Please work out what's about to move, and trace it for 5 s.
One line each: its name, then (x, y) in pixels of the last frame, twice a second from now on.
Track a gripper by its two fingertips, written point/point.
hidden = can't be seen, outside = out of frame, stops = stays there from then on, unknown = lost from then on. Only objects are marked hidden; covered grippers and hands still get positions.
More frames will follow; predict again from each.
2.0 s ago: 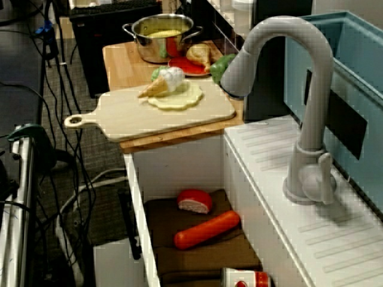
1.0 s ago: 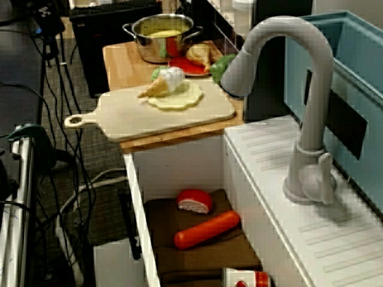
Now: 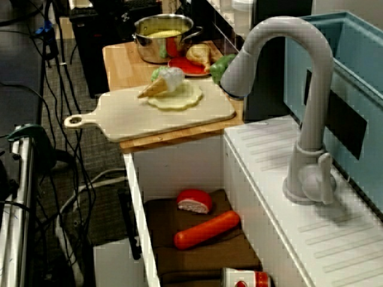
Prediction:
toy ice cream cone: (164, 83) (164, 83) (164, 83) (164, 83) (164, 83) (164, 83) (164, 82) (166, 82) (167, 79) (169, 76) (168, 73)
pale yellow plate: (175, 96) (175, 96) (175, 96) (175, 96) (175, 96) (175, 96) (175, 96) (175, 96) (174, 94) (174, 89) (174, 88)
black robot gripper: (130, 37)/(119, 32) (143, 39)/(124, 32) (144, 38)/(124, 32) (137, 53)/(117, 44) (139, 54)/(120, 46) (154, 73)/(135, 64) (162, 84)/(143, 74) (167, 86)/(147, 77) (169, 86)/(150, 78) (165, 82)/(155, 76) (153, 75)/(149, 72)

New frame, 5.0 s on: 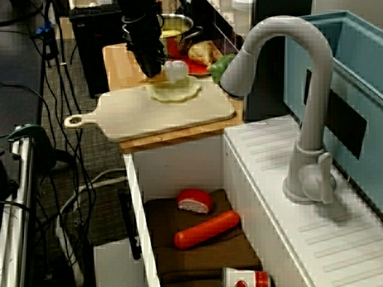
toy ice cream cone: (168, 73) (168, 73) (169, 73) (169, 73) (171, 73) (173, 74) (175, 75) (177, 75) (180, 75) stops
black robot gripper: (153, 75)/(149, 72) (149, 66)/(145, 61) (145, 57)/(141, 49) (141, 48)/(137, 37) (146, 52)/(143, 40) (154, 60)/(151, 46) (161, 68)/(159, 52) (166, 71)/(165, 55) (171, 70)/(169, 54) (169, 72)/(168, 56) (161, 73)/(161, 56)

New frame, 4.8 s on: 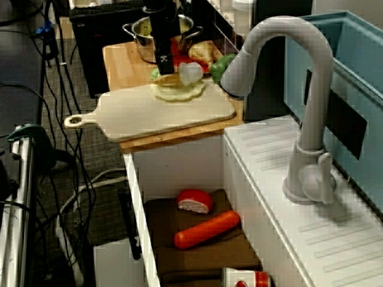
toy ice cream cone: (181, 75) (181, 75) (181, 75) (181, 75) (181, 75) (181, 75) (180, 74) (170, 64) (162, 49) (155, 33) (156, 37)
black robot gripper: (167, 74)/(166, 56) (156, 74)/(155, 56) (158, 76)/(158, 58) (161, 79)/(160, 61) (165, 82)/(165, 63) (172, 85)/(170, 66) (174, 89)/(172, 69) (164, 79)/(163, 63) (156, 63)/(155, 49) (147, 48)/(146, 35) (145, 52)/(147, 39)

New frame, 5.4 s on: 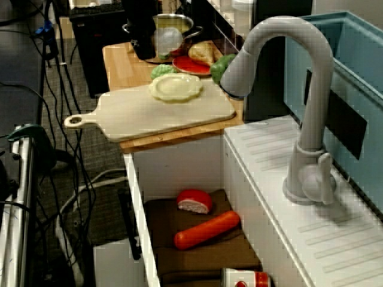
toy ice cream cone: (159, 43) (153, 53) (146, 63) (142, 68) (142, 70) (141, 72) (136, 86) (133, 93) (137, 93) (140, 92) (133, 90)
black robot gripper: (146, 59)/(150, 46) (140, 67)/(144, 55) (134, 76)/(139, 64) (132, 82)/(137, 68) (133, 85)/(138, 71) (133, 87)/(138, 73) (128, 100)/(134, 85) (124, 107)/(131, 91) (128, 100)/(136, 82) (132, 90)/(141, 70) (136, 68)/(145, 50)

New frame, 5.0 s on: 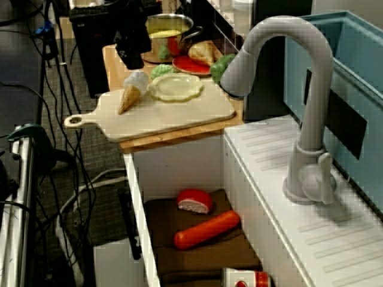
black robot gripper: (136, 68)/(145, 50) (137, 61)/(146, 44) (138, 52)/(144, 36) (139, 41)/(141, 27) (137, 43)/(137, 28) (133, 45)/(132, 29) (130, 39)/(130, 25) (135, 31)/(135, 17) (141, 26)/(141, 13) (147, 24)/(146, 10) (150, 28)/(148, 14)

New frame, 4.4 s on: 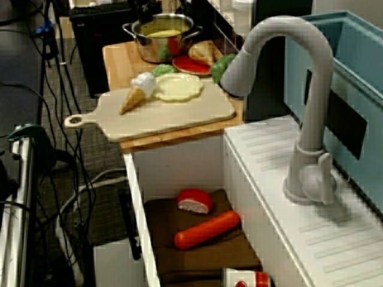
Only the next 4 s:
black robot gripper: (146, 23)/(145, 10) (149, 27)/(148, 13) (152, 32)/(151, 17) (155, 33)/(152, 18) (153, 22)/(150, 8) (141, 32)/(139, 16) (135, 39)/(133, 24) (130, 53)/(129, 35) (125, 66)/(124, 47)

